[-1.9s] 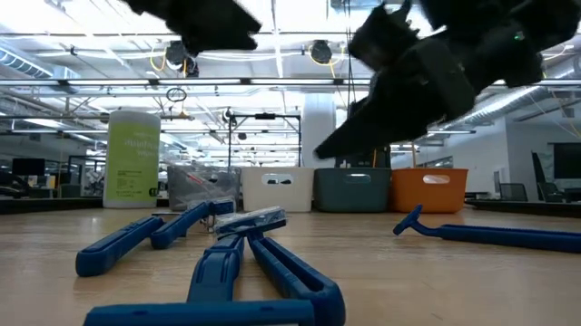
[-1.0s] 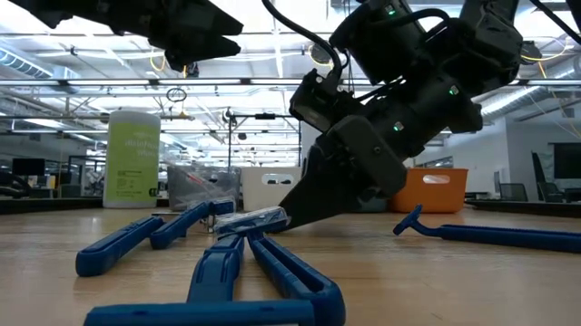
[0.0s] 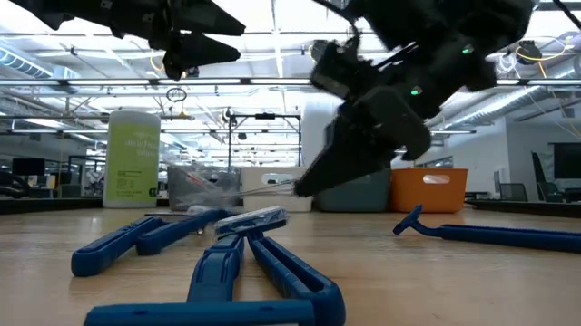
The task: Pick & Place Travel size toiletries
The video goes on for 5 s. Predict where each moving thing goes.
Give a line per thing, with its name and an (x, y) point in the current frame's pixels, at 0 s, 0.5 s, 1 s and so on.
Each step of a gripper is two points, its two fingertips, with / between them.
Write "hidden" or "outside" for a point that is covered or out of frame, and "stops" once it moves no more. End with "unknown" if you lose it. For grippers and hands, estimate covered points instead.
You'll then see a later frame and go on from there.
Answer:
silver nail clipper: (262, 190) (309, 167) (315, 160) (314, 159) (314, 158) (316, 151) (311, 115) hidden hidden hidden hidden
robot's left gripper: (244, 53)/(248, 30) (259, 124)/(262, 110) (315, 160)/(318, 158) (317, 178)/(324, 182) (333, 171)/(334, 172) (334, 164)/(335, 165) (326, 113)/(327, 113) (286, 126)/(290, 124) (282, 129)/(289, 125) (299, 93)/(307, 82) (215, 95)/(197, 80)
robot's right gripper: (305, 193)/(305, 192) (353, 164)/(352, 164) (352, 164)/(351, 165) (351, 162)/(350, 162) (352, 162)/(350, 162) (362, 139)/(357, 145) (409, 103)/(402, 114) (419, 88)/(413, 101) stops

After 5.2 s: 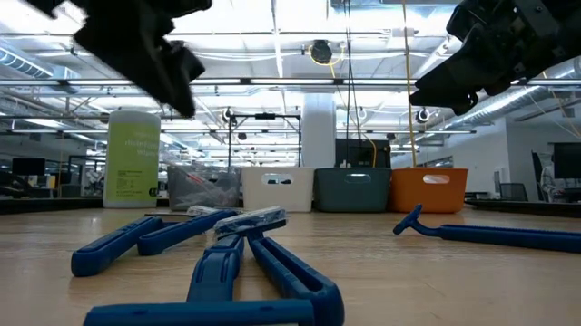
flat metal nail clipper: (173, 217) (172, 217) (170, 217) (205, 165) (281, 70) (285, 116) (279, 144) hidden hidden hidden hidden
robot's left gripper: (196, 117)/(175, 105) (185, 222)/(162, 229) (179, 242)/(170, 245) (209, 177)/(208, 177) (306, 53)/(305, 53) (289, 114)/(291, 113) (281, 146)/(286, 143) (291, 141)/(302, 132) (274, 130)/(262, 116) (236, 160)/(225, 157) (233, 185)/(223, 185)

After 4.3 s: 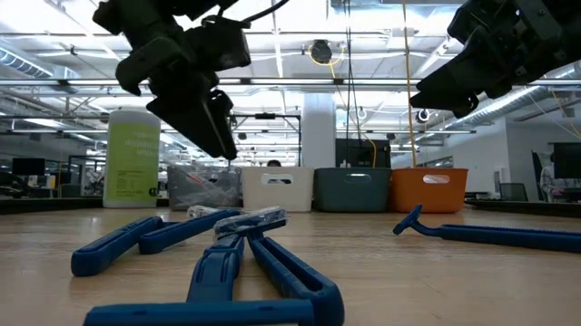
clear plastic razor cap: (206, 213) (209, 213) (212, 213) (214, 213) (252, 155) (274, 124) (272, 133) (270, 145) hidden hidden hidden
robot's left gripper: (238, 159)/(225, 157) (224, 182)/(212, 183) (228, 217)/(214, 225) (223, 230)/(213, 235) (222, 212)/(220, 213) (287, 92)/(288, 90) (276, 95)/(279, 93) (276, 148)/(279, 146) (280, 149)/(295, 142) (289, 77)/(300, 58) (290, 49)/(299, 27)
robot's right gripper: (419, 88)/(412, 101) (419, 86)/(412, 100) (418, 86)/(412, 100) (418, 86)/(412, 100) (418, 86)/(412, 100) (418, 86)/(412, 100) (418, 87)/(412, 100) (418, 87)/(412, 100) (418, 87)/(412, 100) (436, 75)/(421, 97) (500, 232)/(481, 231)

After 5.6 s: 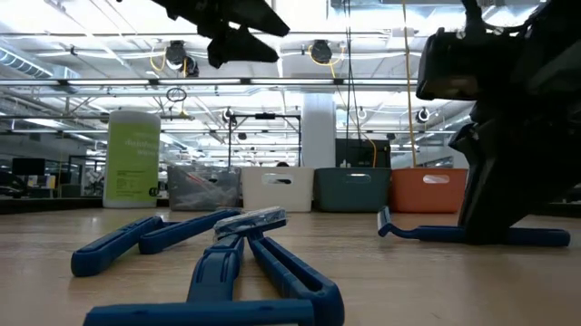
blue disposable razor: (472, 233) (452, 165) (432, 98) (412, 31) (412, 31) (405, 17) (367, 27) hidden hidden hidden hidden
robot's left gripper: (282, 59)/(290, 35) (298, 79)/(307, 62) (356, 45)/(365, 16) (392, 20)/outside (401, 14)/outside outside outside (344, 85)/(345, 84) (339, 126)/(343, 124) (335, 128)/(348, 121) (258, 68)/(265, 46)
robot's right gripper: (512, 283)/(509, 280) (426, 127)/(426, 127) (397, 30)/(396, 31) (407, 31)/(406, 32) (407, 32)/(406, 33) (407, 33)/(405, 37) (411, 84)/(401, 97) (411, 119)/(406, 126) stops

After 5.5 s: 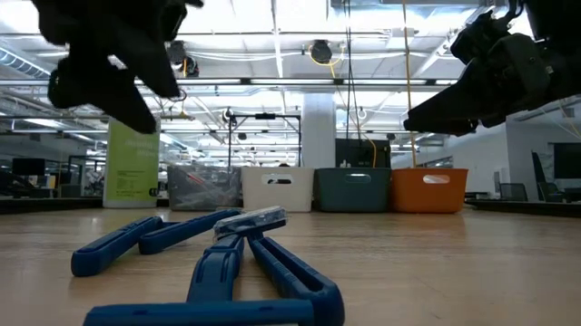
blue disposable razor: (118, 244) (119, 244) (114, 243) (112, 238) (116, 232) (119, 225) (126, 221) (134, 219) (263, 131) (320, 72) (335, 115)
robot's left gripper: (163, 131)/(181, 98) (122, 266)/(149, 248) (70, 270)/(92, 266) (91, 242)/(111, 247) (128, 198)/(153, 194) (131, 236)/(159, 238) (134, 240)/(159, 243) (173, 230)/(177, 231) (289, 132)/(290, 131) (329, 67)/(329, 66) (342, 116)/(343, 115)

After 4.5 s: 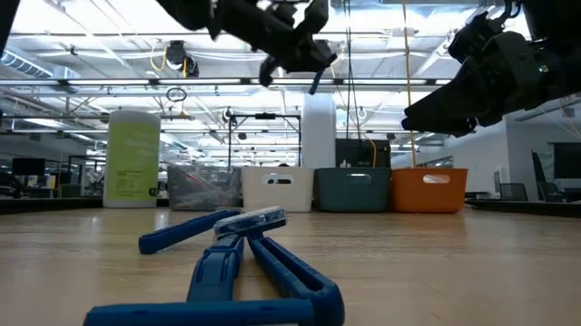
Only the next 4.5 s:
blue disposable razor: (320, 72) (335, 115) (334, 128) (339, 124) (337, 117) hidden hidden hidden hidden hidden
blue disposable razor: (187, 230) (187, 230) (187, 230) (187, 230) (187, 230) (187, 230) (187, 230) (187, 230) (176, 226) (156, 221)
robot's left gripper: (329, 67)/(329, 66) (342, 116)/(343, 115) (336, 121)/(340, 118) (331, 125)/(345, 114) (328, 133)/(343, 109) (332, 126)/(348, 110) (342, 97)/(355, 74) (244, 129)/(259, 106) (184, 235)/(212, 237) (159, 236)/(179, 241)
robot's right gripper: (407, 114)/(404, 124) (406, 122)/(403, 130) (406, 122)/(403, 130) (406, 122)/(403, 130) (406, 121)/(403, 130) (403, 122)/(402, 131) stops

